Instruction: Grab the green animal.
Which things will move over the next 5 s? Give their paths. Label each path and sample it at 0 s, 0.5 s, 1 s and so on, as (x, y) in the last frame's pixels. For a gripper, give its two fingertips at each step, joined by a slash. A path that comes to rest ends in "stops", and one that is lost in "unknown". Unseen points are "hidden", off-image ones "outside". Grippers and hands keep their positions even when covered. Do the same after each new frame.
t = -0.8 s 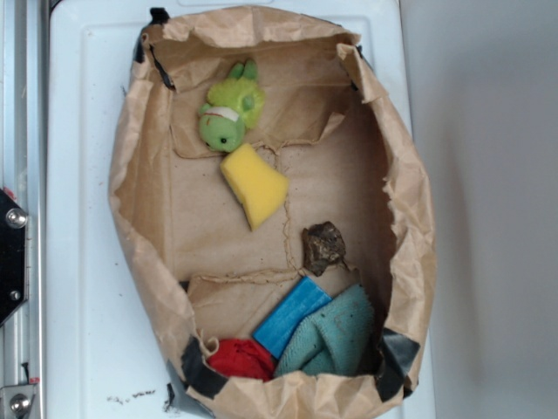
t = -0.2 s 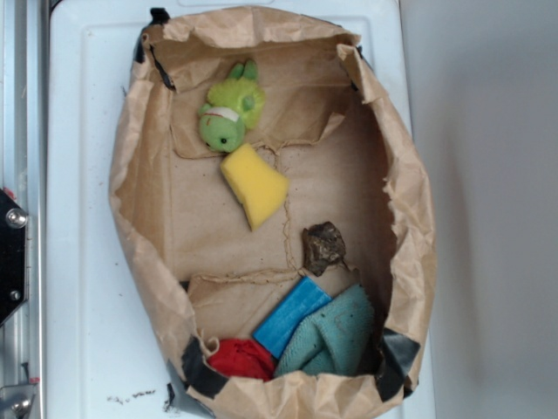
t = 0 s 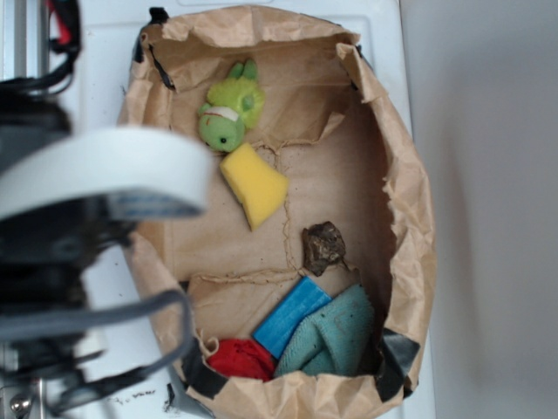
black robot gripper: (65, 179)/(113, 240) (163, 150)/(233, 218) (235, 109)/(310, 170) (212, 104)/(282, 161) (188, 98)/(255, 152) (187, 96)/(254, 145) (201, 96)/(270, 140) (211, 89)/(281, 132) (208, 81)/(275, 116) (205, 90)/(262, 114) (216, 98)/(249, 112)

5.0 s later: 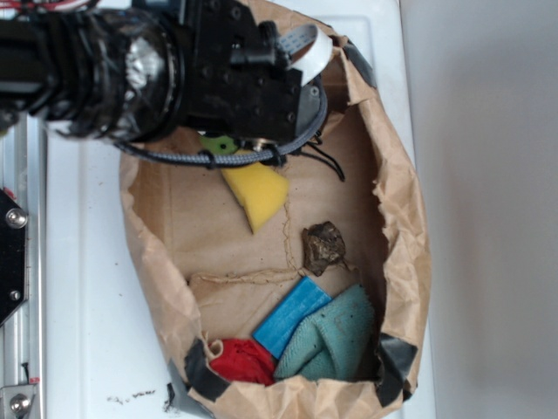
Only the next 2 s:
green plush animal: (229, 112) (215, 120) hidden hidden hidden
black robot gripper: (216, 98)/(249, 112) (203, 107)/(236, 123) (205, 133)/(237, 149) (207, 158)/(238, 175) (209, 183)/(240, 201)

